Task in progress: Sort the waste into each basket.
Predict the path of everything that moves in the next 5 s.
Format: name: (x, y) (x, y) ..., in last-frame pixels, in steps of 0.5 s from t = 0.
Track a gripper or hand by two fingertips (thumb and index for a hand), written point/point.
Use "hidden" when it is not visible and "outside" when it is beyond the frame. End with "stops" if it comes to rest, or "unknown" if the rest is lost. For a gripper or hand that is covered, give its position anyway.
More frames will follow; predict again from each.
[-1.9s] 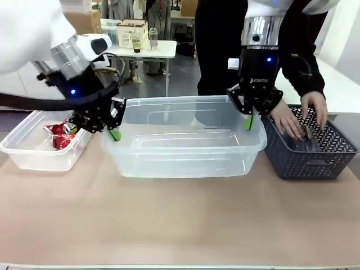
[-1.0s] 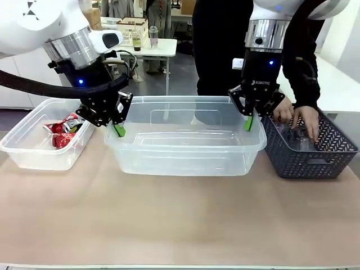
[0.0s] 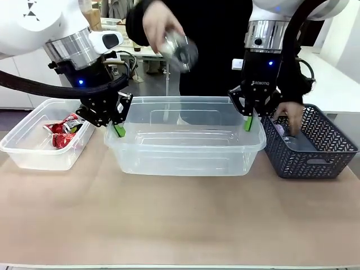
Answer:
large clear plastic bin: (185, 136) (185, 136) (185, 136) (185, 136) (185, 136) (185, 136) (185, 136) (185, 136) (184, 132) (183, 123) (181, 115)
large clear plastic bottle: (178, 49) (184, 97) (187, 129) (185, 135) (184, 142) (183, 146) (183, 146) (183, 146) (183, 143) (181, 133) (180, 124)
small bottle with blue cap: (283, 134) (281, 84) (264, 64) (226, 89) (188, 115) (165, 130) (165, 130) (165, 128) (165, 125) (164, 117) (163, 108)
clear plastic cup: (292, 143) (292, 143) (280, 132) (249, 104) (218, 75) (194, 81) (184, 117) (183, 119) (182, 116) (181, 108) (179, 101)
hand on the left: (183, 35)/(168, 52) (203, 49)/(192, 62) (214, 58)/(207, 68) (212, 57)/(206, 69) (210, 56)/(205, 69) (205, 80)/(198, 92) (186, 98)/(182, 107) (155, 78)/(164, 91) (139, 88)/(150, 108) (140, 84)/(150, 105) (142, 81)/(151, 103)
hand on the right: (274, 119)/(293, 134) (275, 84)/(280, 97) (270, 62)/(267, 74) (257, 60)/(252, 72) (244, 57)/(236, 71) (234, 64)/(227, 77) (219, 81)/(215, 90) (212, 87)/(208, 102) (229, 87)/(220, 113) (226, 86)/(215, 111) (223, 84)/(209, 110)
robot's left gripper: (122, 134)/(121, 134) (122, 134)/(121, 134) (122, 134)/(121, 134) (122, 134)/(121, 134) (122, 134)/(121, 134) (122, 134)/(121, 134) (122, 134)/(121, 134) (122, 134)/(121, 134) (122, 134)/(121, 134) (124, 123)/(123, 123) (127, 106)/(126, 106)
robot's right gripper: (250, 130)/(248, 130) (250, 130)/(248, 130) (250, 130)/(248, 130) (250, 130)/(248, 130) (250, 130)/(248, 130) (250, 130)/(248, 130) (250, 130)/(248, 130) (250, 130)/(248, 130) (250, 130)/(248, 130) (245, 119)/(243, 119) (236, 107)/(235, 107)

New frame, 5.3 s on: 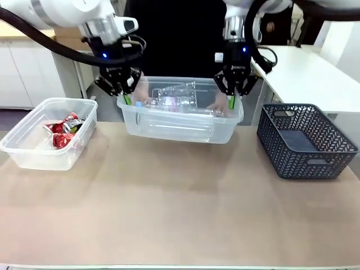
large clear plastic bin: (180, 110) (181, 109) (181, 109) (185, 109) (186, 114) (184, 117) (179, 118) (171, 120) (163, 122) (155, 125) (148, 127)
large clear plastic bottle: (179, 119) (179, 118) (180, 117) (185, 119) (185, 124) (182, 125) (177, 126) (168, 127) (160, 128) (151, 129) (143, 130)
small bottle with blue cap: (163, 103) (164, 103) (164, 103) (169, 104) (170, 109) (167, 111) (165, 113) (162, 115) (159, 118) (156, 120) (153, 123)
clear plastic cup: (178, 97) (179, 96) (180, 95) (183, 96) (183, 102) (181, 106) (177, 107) (171, 110) (165, 113) (159, 116) (153, 118)
hand on the left: (142, 78)/(151, 101) (142, 78)/(151, 101) (143, 78)/(152, 102) (145, 79)/(156, 103) (145, 84)/(156, 105) (143, 87)/(154, 106) (145, 90)/(154, 108) (146, 94)/(155, 110) (148, 98)/(155, 113) (150, 102)/(155, 115) (152, 106)/(156, 118)
hand on the right: (222, 83)/(206, 109) (222, 82)/(206, 107) (223, 81)/(208, 107) (228, 78)/(214, 107) (227, 83)/(212, 111) (222, 87)/(207, 114) (224, 90)/(210, 115) (226, 94)/(214, 117) (228, 99)/(218, 119) (230, 103)/(223, 121) (233, 107)/(227, 123)
robot's left gripper: (129, 105)/(128, 105) (129, 106)/(128, 106) (129, 106)/(128, 106) (134, 101)/(125, 102) (129, 83)/(103, 86) (129, 91)/(101, 94) (130, 89)/(101, 91) (130, 89)/(101, 91) (94, 84)/(73, 95) (26, 54)/(43, 89) (32, 55)/(43, 87)
robot's right gripper: (234, 108)/(232, 108) (234, 107)/(233, 107) (234, 107)/(233, 107) (255, 93)/(234, 91) (276, 97)/(250, 91) (278, 101)/(248, 93) (278, 101)/(248, 93) (286, 96)/(256, 86) (327, 89)/(294, 73) stops

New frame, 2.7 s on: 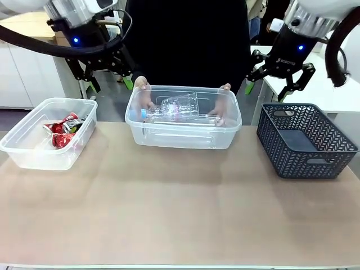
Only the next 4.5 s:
large clear plastic bin: (183, 117) (176, 119) (168, 121) (160, 123) (152, 125) (144, 127) (137, 130) (129, 132) (121, 134) (116, 135)
large clear plastic bottle: (182, 125) (173, 126) (165, 127) (156, 128) (148, 129) (139, 130) (131, 131) (123, 132) (114, 133) (109, 134)
small bottle with blue cap: (167, 111) (164, 114) (161, 116) (158, 119) (155, 121) (151, 123) (148, 126) (145, 128) (142, 131) (140, 132)
clear plastic cup: (181, 106) (174, 109) (168, 111) (162, 114) (156, 117) (150, 119) (144, 122) (138, 125) (132, 128) (128, 129)
hand on the left: (143, 88)/(154, 106) (145, 92)/(154, 109) (147, 96)/(155, 111) (149, 100)/(155, 114) (151, 103)/(155, 117) (153, 107)/(156, 119) (154, 111)/(156, 122) (156, 115)/(156, 124) (158, 119)/(157, 127) (159, 121)/(157, 128)
hand on the right: (222, 88)/(207, 114) (224, 92)/(211, 116) (227, 96)/(216, 118) (229, 100)/(220, 120) (231, 104)/(224, 122) (234, 109)/(229, 124) (236, 113)/(233, 126) (238, 117)/(237, 127) (241, 121)/(242, 129) (242, 124)/(244, 130)
robot's left gripper: (130, 89)/(101, 91) (130, 89)/(101, 91) (124, 88)/(94, 90) (58, 72)/(54, 94) (31, 57)/(45, 90) stops
robot's right gripper: (278, 101)/(248, 93) (278, 101)/(248, 93) (321, 89)/(288, 74) (327, 89)/(294, 73) (327, 89)/(294, 73) (327, 89)/(294, 73) (327, 89)/(294, 73) (355, 96)/(325, 73) (285, 97)/(278, 61) (283, 89)/(279, 50)

